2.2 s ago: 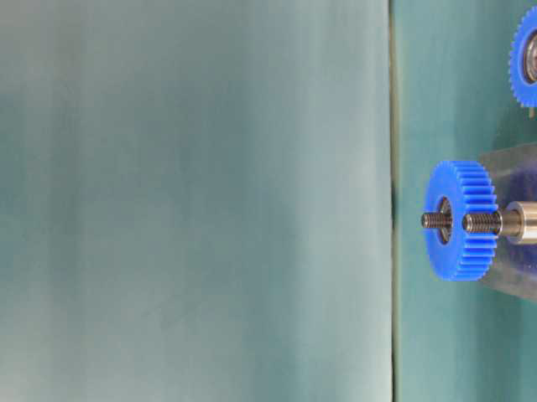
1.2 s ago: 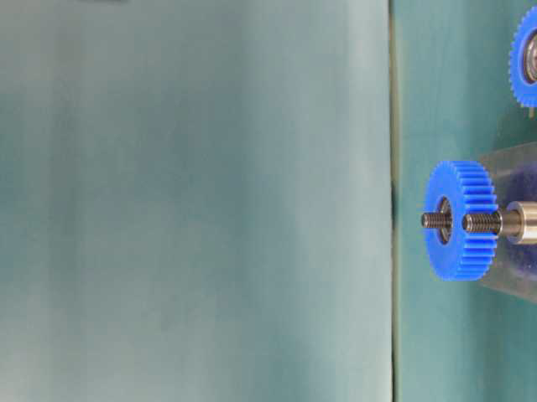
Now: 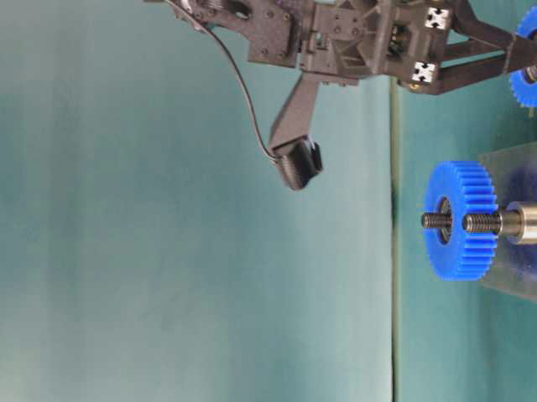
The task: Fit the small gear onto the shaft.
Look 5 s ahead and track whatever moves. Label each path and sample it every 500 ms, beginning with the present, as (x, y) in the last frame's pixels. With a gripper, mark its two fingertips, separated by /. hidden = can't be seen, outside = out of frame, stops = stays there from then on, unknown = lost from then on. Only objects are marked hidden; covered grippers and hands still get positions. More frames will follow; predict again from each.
small blue gear: (534, 57) (534, 54) (510, 104) (471, 187) (465, 221) (467, 222) (479, 223) (489, 224) (488, 224) (489, 223) (494, 223)
black robot gripper: (535, 55)/(534, 49) (535, 55)/(534, 49) (507, 104)/(504, 98) (460, 183)/(456, 177) (452, 217)/(445, 207) (456, 218)/(447, 207) (452, 219)/(445, 210) (448, 227)/(443, 220) (448, 246)/(443, 242) (464, 197)/(459, 193) (473, 183)/(469, 179)

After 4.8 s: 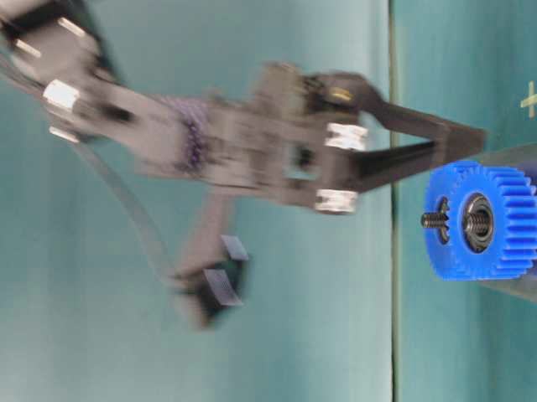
black robot gripper: (486, 141)/(482, 137) (456, 241)/(451, 236) (449, 244)/(445, 239) (443, 247)/(439, 243) (442, 248)/(438, 244) (450, 247)/(446, 242) (458, 245)/(453, 240) (459, 214)/(454, 210) (530, 74)/(526, 71) (422, 123)/(420, 119) (383, 122)/(384, 117)

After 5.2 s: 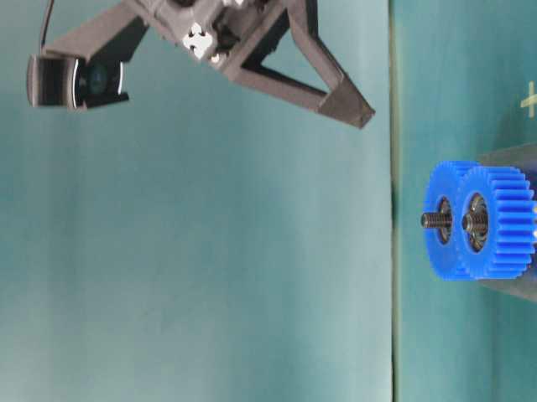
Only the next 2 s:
black robot gripper: (368, 121)/(371, 116) (362, 133)/(367, 128) (369, 129)/(373, 124) (375, 125)/(380, 119) (380, 121)/(385, 116)

